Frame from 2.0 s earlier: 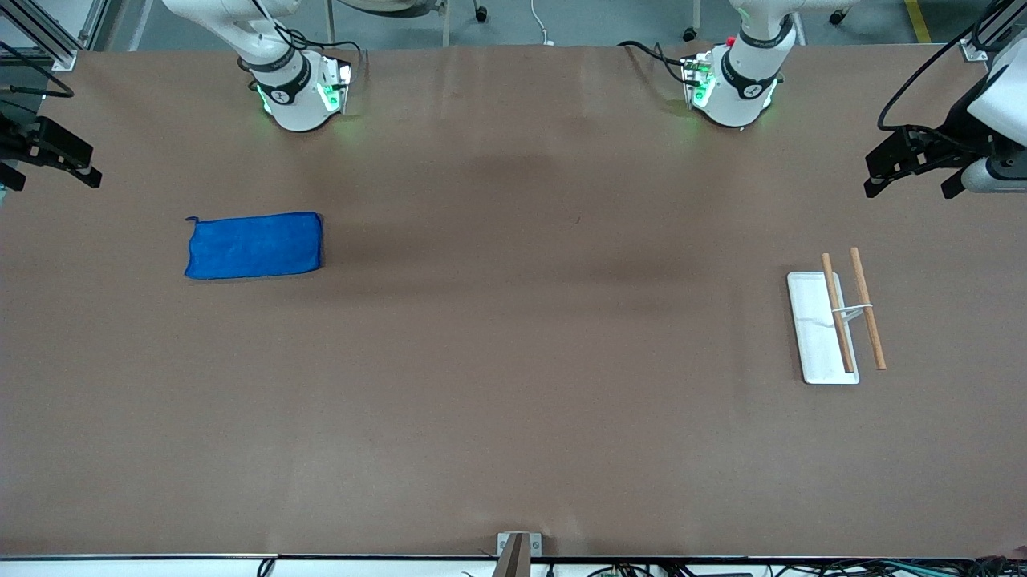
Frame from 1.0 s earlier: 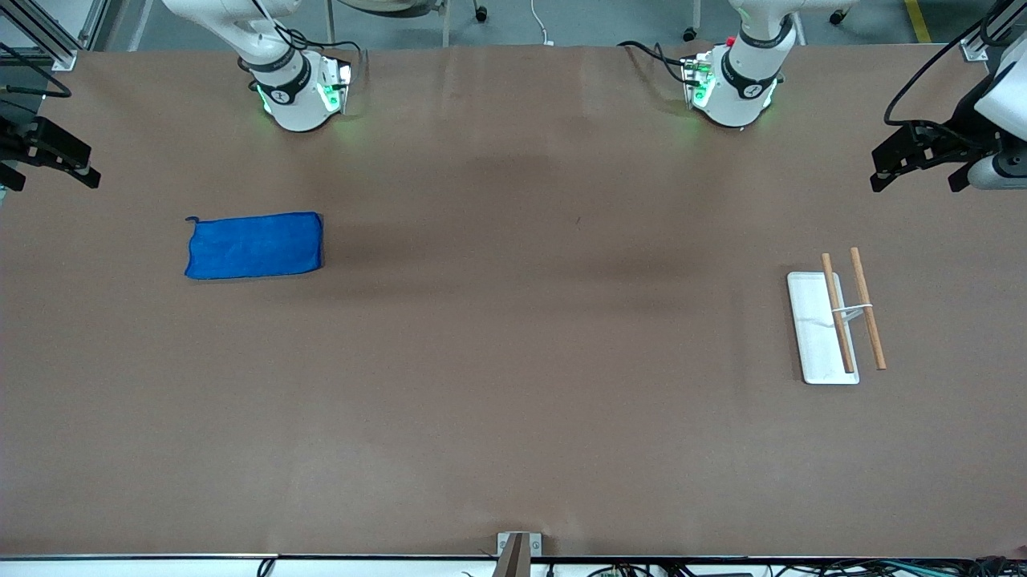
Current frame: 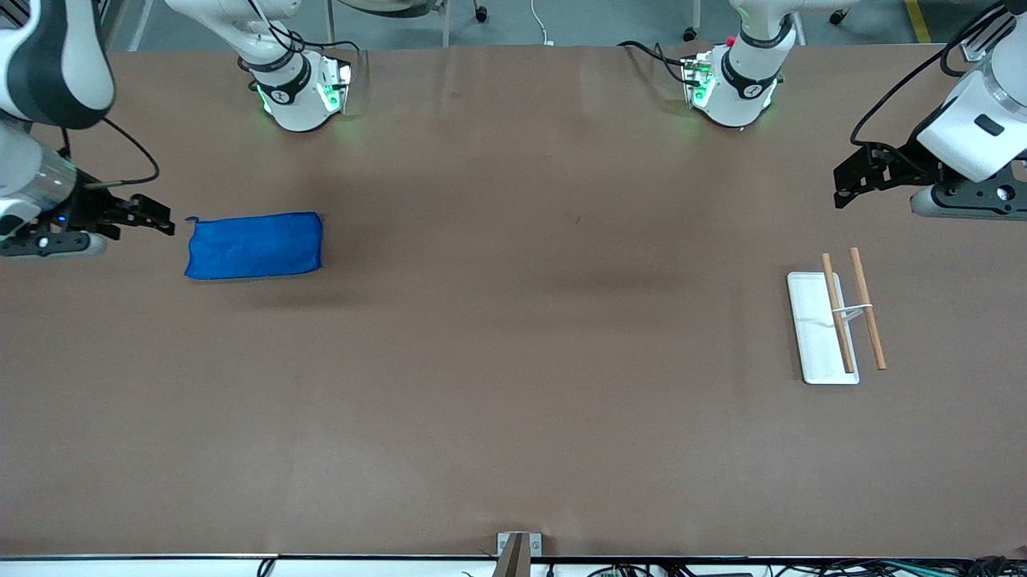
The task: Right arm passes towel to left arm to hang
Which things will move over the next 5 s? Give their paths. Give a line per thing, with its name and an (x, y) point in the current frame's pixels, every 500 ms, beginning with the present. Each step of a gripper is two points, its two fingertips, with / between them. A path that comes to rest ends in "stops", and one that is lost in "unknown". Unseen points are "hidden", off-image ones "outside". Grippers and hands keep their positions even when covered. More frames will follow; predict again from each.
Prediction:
blue towel: (254, 245) (254, 245) (254, 245) (254, 245) (254, 245) (254, 245) (257, 246) (254, 248) (225, 265) (245, 289) (322, 298)
robot's left gripper: (839, 203)/(909, 206) (840, 207)/(909, 210) (845, 210)/(914, 209) (848, 210)/(918, 209) (837, 208)/(906, 209) (834, 213)/(903, 215) (835, 213)/(904, 215) (834, 213)/(904, 215) (835, 213)/(904, 215) (811, 208)/(880, 212) (778, 199)/(844, 209)
robot's right gripper: (120, 234)/(170, 230) (176, 236)/(218, 233) (196, 235)/(236, 232) (203, 244)/(239, 239) (213, 247)/(245, 240) (219, 248)/(249, 242) (237, 249)/(245, 247) (237, 245)/(239, 245) (197, 250)/(198, 249) (212, 270)/(214, 270) (303, 279)/(304, 278)

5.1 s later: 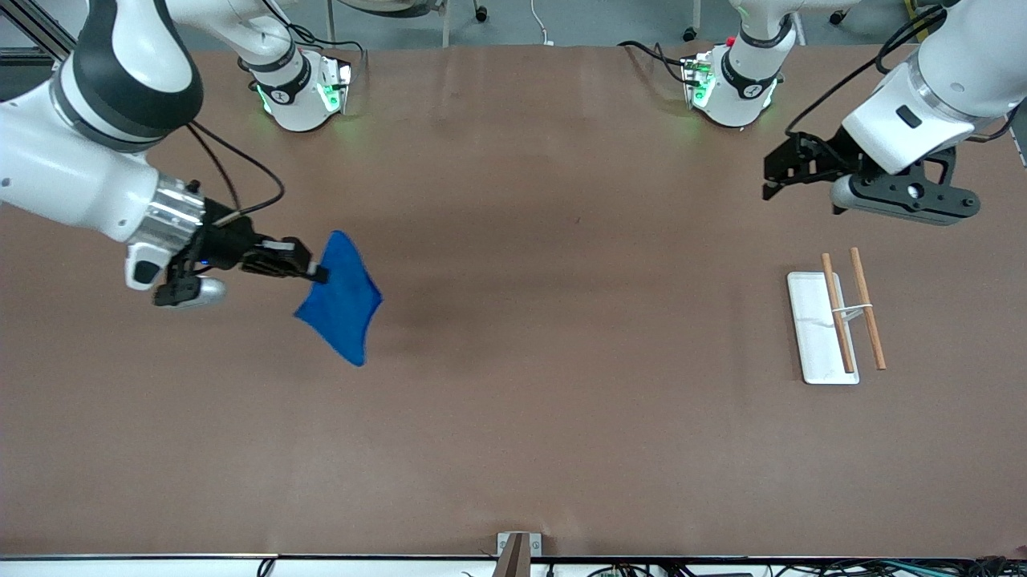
blue towel: (340, 300) (421, 270) (474, 245) (505, 232) (531, 222) (542, 219) (553, 216) (558, 215) (558, 215) (561, 234) (566, 274)
robot's left gripper: (765, 194)/(830, 208) (694, 188)/(739, 228) (639, 222)/(664, 264) (595, 222)/(607, 257) (589, 262)/(584, 290) (573, 250)/(555, 274) (589, 230)/(564, 253) (582, 233)/(563, 251) (571, 241)/(570, 242) (576, 245)/(575, 246) (580, 261)/(579, 262)
robot's right gripper: (328, 277)/(329, 277) (417, 250)/(418, 249) (473, 218)/(474, 217) (507, 204)/(508, 203) (533, 195)/(534, 194) (552, 180)/(553, 179) (562, 184)/(564, 184) (562, 185)/(563, 184) (562, 185)/(563, 184) (552, 194)/(564, 183) (474, 238)/(505, 215)

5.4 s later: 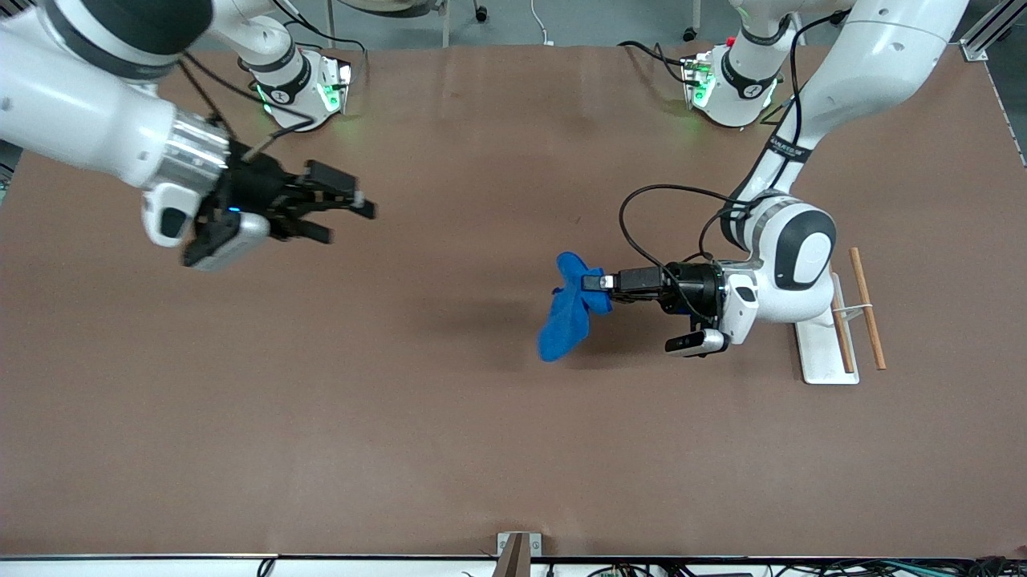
blue towel: (570, 306) (604, 304) (664, 294) (742, 278) (804, 275) (833, 297) (847, 303) (860, 306) (865, 305) (859, 305) (848, 305)
robot's left gripper: (582, 283)/(581, 283) (597, 289)/(597, 289) (660, 283)/(661, 283) (751, 262)/(752, 262) (840, 249)/(841, 248) (868, 273)/(869, 273) (899, 285)/(901, 285) (923, 284)/(925, 284) (934, 285)/(936, 285) (946, 293)/(947, 293) (939, 302)/(953, 301)
robot's right gripper: (341, 237)/(382, 213) (137, 226)/(195, 223) (49, 204)/(109, 211) (18, 180)/(81, 188) (42, 173)/(103, 179) (31, 174)/(96, 178) (23, 180)/(90, 183) (27, 193)/(94, 195) (32, 203)/(97, 205) stops

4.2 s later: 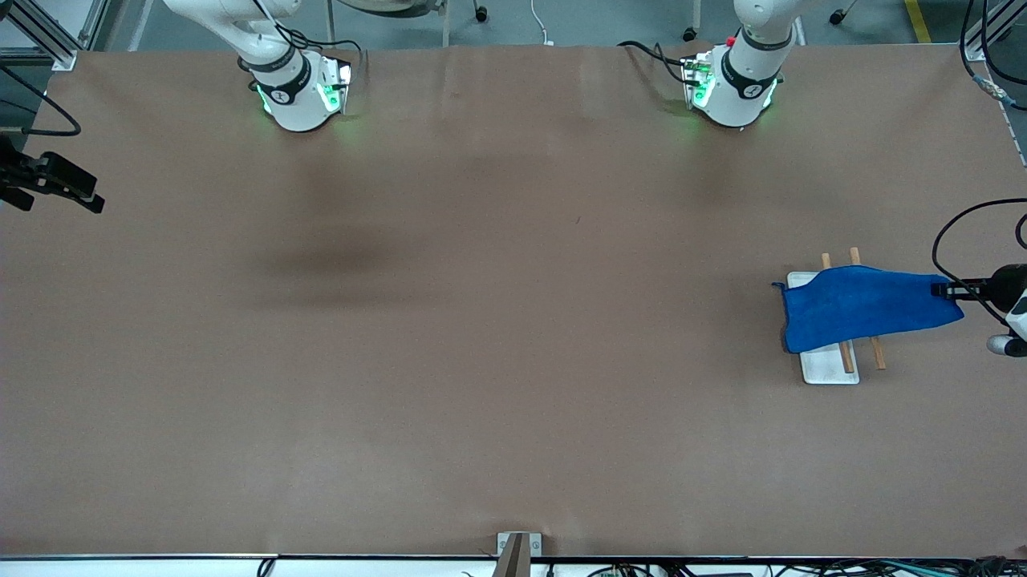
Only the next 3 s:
blue towel: (867, 305) (855, 305) (844, 306) (834, 306) stops
robot's left gripper: (935, 289)/(937, 289) (944, 296)/(947, 296) (940, 303)/(966, 302) (927, 304)/(979, 298) (882, 288)/(941, 277) (904, 256)/(975, 246) (887, 191)/(960, 187)

